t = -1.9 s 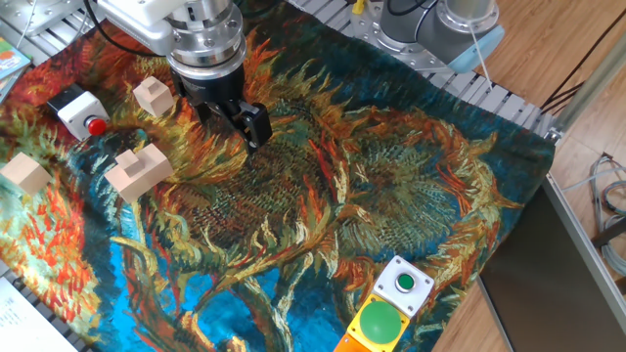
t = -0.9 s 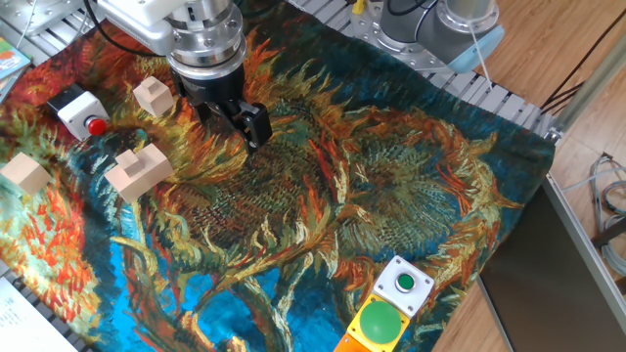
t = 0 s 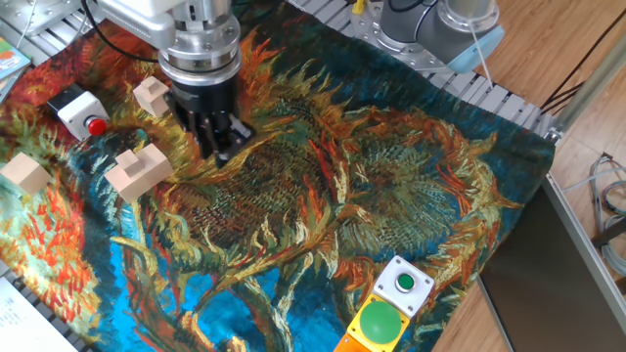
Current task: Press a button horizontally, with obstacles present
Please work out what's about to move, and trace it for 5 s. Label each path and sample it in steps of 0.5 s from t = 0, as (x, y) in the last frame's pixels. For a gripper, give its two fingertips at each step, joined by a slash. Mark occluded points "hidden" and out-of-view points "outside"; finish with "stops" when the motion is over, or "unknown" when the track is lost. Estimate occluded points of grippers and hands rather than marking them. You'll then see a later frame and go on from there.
gripper: (216, 159)/(215, 159) (207, 164)/(206, 163) (215, 164)/(214, 164) (201, 145)/(200, 145) (201, 133)/(200, 132) (184, 119)/(183, 118) (179, 114)/(179, 114) (156, 105)/(155, 105) (150, 104)/(150, 104) (131, 114)/(130, 113) (131, 119)/(131, 118)

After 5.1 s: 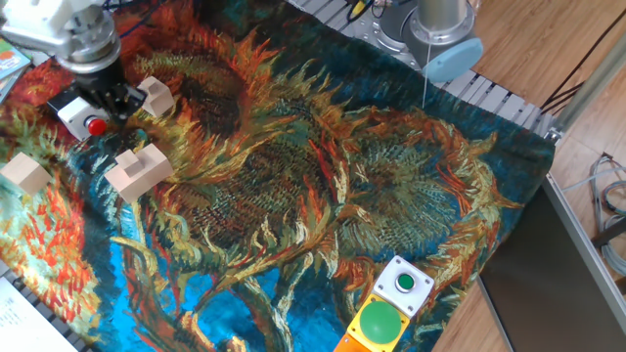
gripper: (125, 123)/(124, 123) (115, 137)/(114, 136) (113, 138)/(112, 138) (114, 136)/(113, 136) (103, 131)/(103, 131) (102, 130)/(102, 130) (101, 126)/(100, 126) (101, 126)/(100, 126) (99, 133)/(99, 133) (100, 136)/(100, 136) (103, 139)/(102, 139)

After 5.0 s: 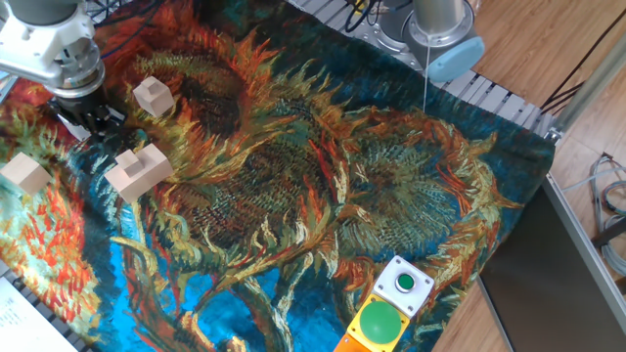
gripper: (103, 139)/(102, 139) (106, 137)/(106, 137) (106, 133)/(105, 132) (103, 130)/(102, 130) (104, 132)/(103, 132) (105, 136)/(104, 136) (101, 135)/(101, 135) (98, 132)/(97, 132) (101, 132)/(100, 132) (120, 132)/(119, 131) (127, 135)/(127, 134)

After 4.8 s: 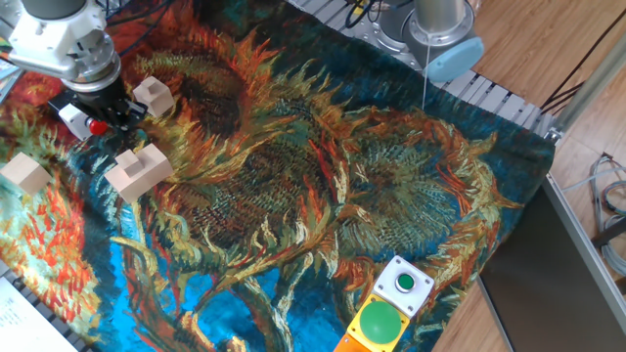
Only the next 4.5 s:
gripper: (126, 134)/(125, 134) (129, 133)/(128, 133) (137, 122)/(136, 122) (138, 125)/(138, 125) (154, 113)/(153, 113) (161, 118)/(160, 118) (181, 139)/(180, 139) (200, 154)/(200, 154) (213, 163)/(210, 162) (221, 170)/(220, 170)

